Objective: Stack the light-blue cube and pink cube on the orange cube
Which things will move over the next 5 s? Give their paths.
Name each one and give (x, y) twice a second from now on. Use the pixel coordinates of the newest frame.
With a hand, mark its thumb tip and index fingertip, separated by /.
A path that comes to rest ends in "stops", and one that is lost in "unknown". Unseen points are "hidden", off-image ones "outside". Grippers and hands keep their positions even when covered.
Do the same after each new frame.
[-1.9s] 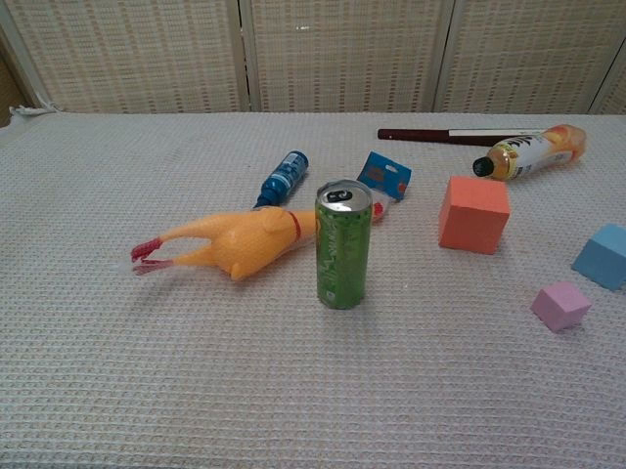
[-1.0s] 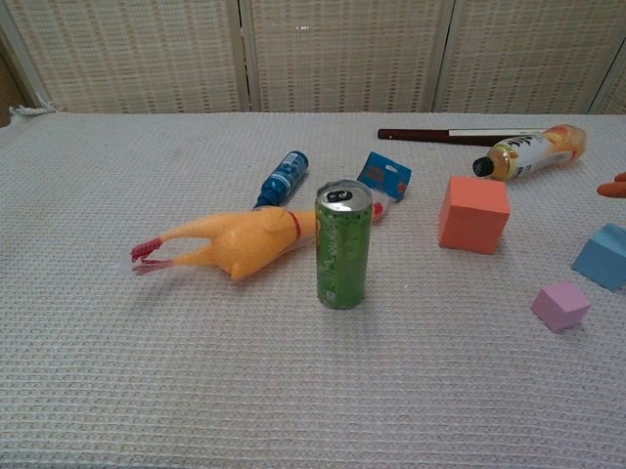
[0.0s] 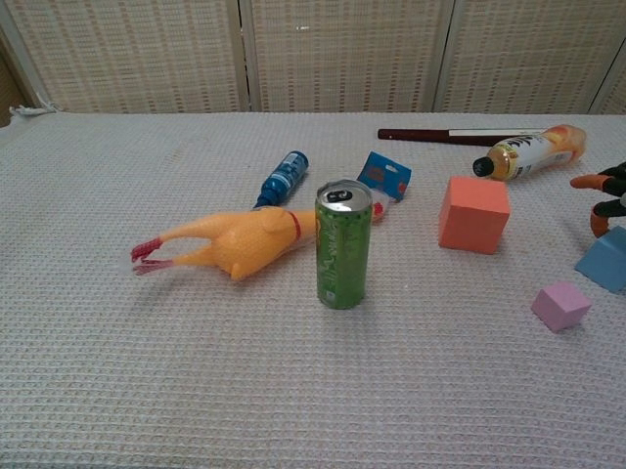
light-blue cube: (609, 259) (611, 234) (604, 171) (540, 169) (499, 169) (494, 173) stops
right robot hand: (624, 274)/(600, 236) (624, 248)/(611, 210) (624, 183)/(615, 140) (552, 181)/(547, 140) (504, 181)/(503, 142) (497, 186)/(496, 147) (500, 190)/(497, 150) (505, 187)/(504, 147) (499, 188)/(500, 148) stops

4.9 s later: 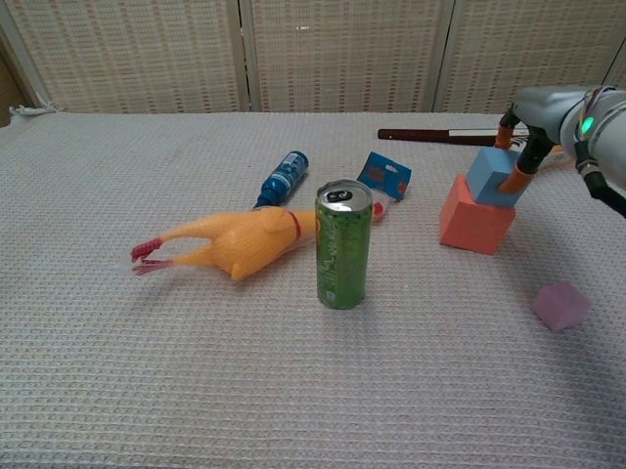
pink cube: (560, 306) (560, 306) (560, 306) (560, 306) (560, 306) (560, 306) (561, 288) (549, 230) (523, 152) (503, 135) (500, 138)
right robot hand: (501, 190)/(501, 150) (498, 190)/(492, 144) (530, 194)/(508, 134) (576, 227)/(530, 152) (599, 308)/(545, 244) (585, 321)/(548, 276) (574, 304)/(550, 266) (557, 245)/(538, 212) (532, 163)/(513, 134) (509, 143)/(494, 117) (506, 145)/(492, 120)

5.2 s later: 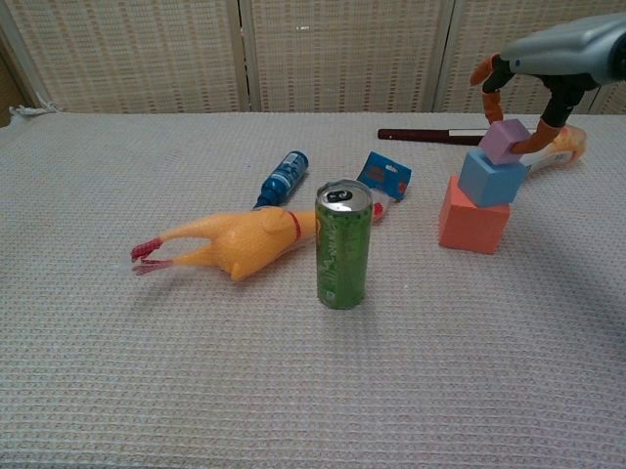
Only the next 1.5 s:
right robot hand: (512, 149)/(496, 124) (512, 150)/(496, 126) (513, 155)/(497, 130) (510, 145)/(478, 119)

